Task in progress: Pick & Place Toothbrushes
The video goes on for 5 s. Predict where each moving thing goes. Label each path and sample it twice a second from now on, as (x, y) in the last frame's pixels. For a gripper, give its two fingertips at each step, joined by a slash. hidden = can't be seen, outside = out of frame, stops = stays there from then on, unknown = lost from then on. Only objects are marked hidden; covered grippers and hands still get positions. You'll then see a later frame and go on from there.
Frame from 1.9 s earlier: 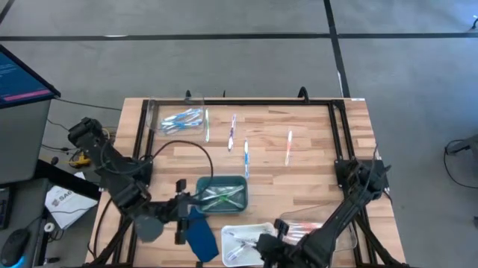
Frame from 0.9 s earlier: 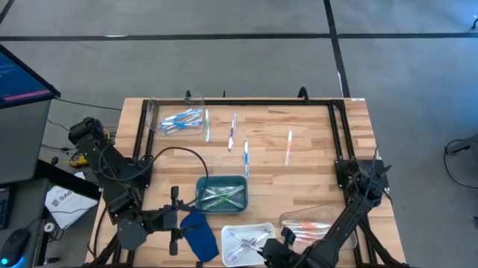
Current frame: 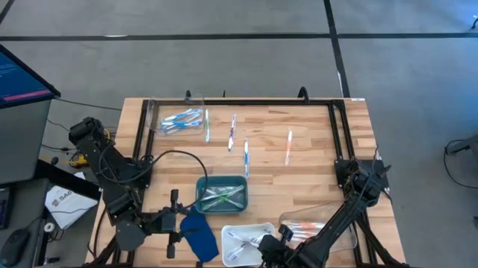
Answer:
robot's left gripper: (203, 216)/(203, 228) (203, 216)/(203, 228) (203, 216)/(203, 228) (203, 216)/(203, 228) (203, 216)/(203, 228) (203, 218)/(203, 230) (204, 218)/(203, 230) (204, 219)/(203, 230) (210, 205)/(210, 216) (211, 173)/(213, 182) (205, 154)/(208, 163)
robot's right gripper: (258, 247)/(259, 245) (260, 250)/(261, 249) (259, 251)/(261, 248) (259, 253)/(262, 247) (252, 247)/(254, 244) (252, 245)/(252, 245) (252, 247)/(252, 247) (241, 247)/(241, 247) (236, 213)/(236, 213) (237, 191)/(237, 191) (246, 165)/(246, 165)

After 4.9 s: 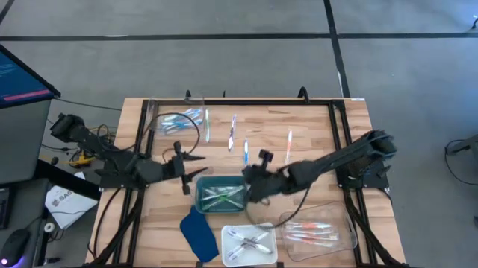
robot's left gripper: (206, 158)/(208, 167) (208, 140)/(210, 148) (207, 125)/(209, 133) (210, 128)/(211, 133) (211, 129)/(212, 134) (211, 130)/(212, 135) stops
robot's right gripper: (243, 172)/(243, 172) (257, 140)/(257, 140) (278, 131)/(278, 131) (290, 151)/(291, 150) (285, 148)/(293, 145) (283, 139)/(292, 136) (283, 138)/(292, 136) (281, 141)/(291, 137) stops

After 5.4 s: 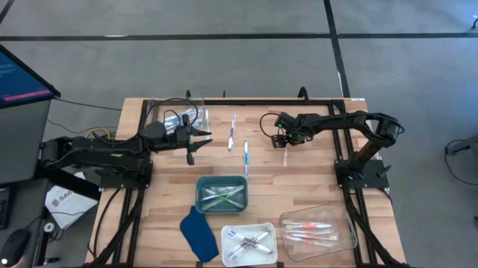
orange and white toothbrush: (287, 148) (288, 148) (290, 150) (286, 151) (281, 153) hidden (308, 208) (307, 216) (305, 227) stops
robot's left gripper: (212, 134)/(213, 139) (212, 134)/(213, 139) (212, 134)/(213, 139) (212, 134)/(213, 139) (212, 132)/(213, 138) (213, 138)/(213, 143) (214, 151)/(213, 157) stops
robot's right gripper: (281, 145)/(290, 144) (283, 146)/(289, 144) (287, 147)/(287, 147) (282, 145)/(283, 145) (274, 148)/(274, 147) (286, 168)/(286, 167) (302, 192)/(302, 191) (311, 216)/(311, 215) (311, 232)/(311, 231) (312, 232)/(312, 228) (310, 232)/(311, 225)

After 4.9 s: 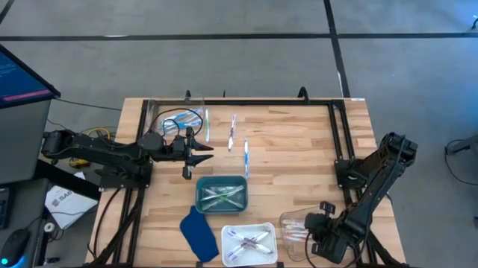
robot's left gripper: (214, 150)/(214, 155) (214, 150)/(214, 155) (214, 150)/(214, 155) (214, 150)/(214, 155) (214, 150)/(214, 155) (214, 145)/(214, 150) (214, 134)/(215, 139) (227, 134)/(228, 138) (230, 126)/(233, 130) (233, 128)/(236, 132) (227, 132)/(233, 137)
robot's right gripper: (311, 232)/(312, 227) (309, 232)/(312, 219) (298, 230)/(298, 215) (277, 194)/(280, 180) (252, 158)/(256, 146) (238, 147)/(240, 136) (231, 141)/(232, 130) (234, 139)/(234, 128) (243, 137)/(240, 127) (252, 126)/(249, 118) (258, 126)/(253, 118)

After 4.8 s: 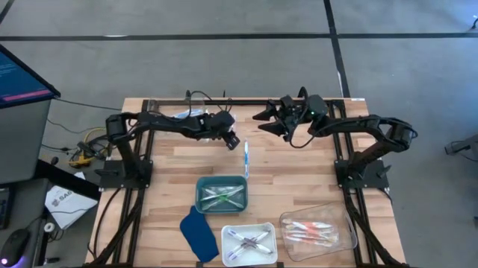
purple and white toothbrush: (232, 132) (232, 132) (233, 133) (233, 134) (234, 129) (237, 124) (238, 125) (239, 128) stops
robot's left gripper: (229, 128)/(234, 133) (231, 133)/(237, 139) (231, 135)/(234, 139) (231, 137)/(232, 138) (233, 130)/(234, 130) (235, 124)/(235, 124) (239, 128)/(239, 128) (240, 130)/(240, 131) stops
robot's right gripper: (258, 125)/(254, 117) (258, 126)/(253, 118) (259, 127)/(253, 119) (259, 128)/(253, 120) (259, 129)/(253, 121) (267, 139)/(259, 128) (262, 137)/(255, 127) (256, 135)/(251, 124) (249, 136)/(246, 124) (243, 136)/(242, 123) (241, 132)/(242, 120)

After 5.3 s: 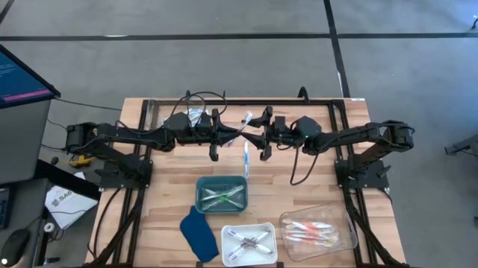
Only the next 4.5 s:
purple and white toothbrush: (240, 130) (240, 129) (241, 129) (241, 129) (241, 130) (241, 131) (239, 136) (236, 145) (238, 163) (241, 179)
robot's left gripper: (241, 132)/(241, 133) (242, 132)/(242, 133) (243, 134)/(243, 135) (243, 130)/(243, 131) (243, 131)/(243, 131) (243, 131)/(243, 133) (242, 135)/(242, 144) (222, 129)/(224, 146) (214, 132)/(217, 147) (214, 131)/(217, 146)
robot's right gripper: (241, 133)/(242, 122) (241, 131)/(242, 121) (241, 131)/(242, 121) (240, 131)/(241, 123) (240, 129)/(241, 125) (240, 129)/(240, 128) (240, 129)/(240, 129) (234, 137)/(234, 136) (235, 162)/(235, 161) (240, 180)/(240, 180)

